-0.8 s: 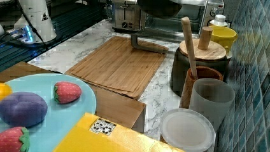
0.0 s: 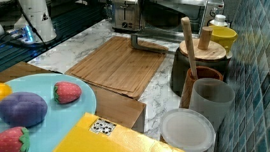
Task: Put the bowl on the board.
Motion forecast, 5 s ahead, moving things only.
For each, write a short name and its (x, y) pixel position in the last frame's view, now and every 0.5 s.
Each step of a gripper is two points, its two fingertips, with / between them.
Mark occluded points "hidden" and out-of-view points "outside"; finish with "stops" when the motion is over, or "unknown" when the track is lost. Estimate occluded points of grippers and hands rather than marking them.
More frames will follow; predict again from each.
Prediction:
black bowl: (162, 13) (137, 31) (112, 49) (105, 58) (111, 61) (112, 63) (110, 65) stops
black robot gripper: (141, 5)/(144, 4) (116, 23)/(119, 22) (91, 41)/(94, 39) (84, 50)/(88, 48) (90, 53)/(93, 51) (89, 55)/(98, 52) (86, 58)/(103, 53) (86, 57)/(103, 52) (86, 55)/(103, 51) stops

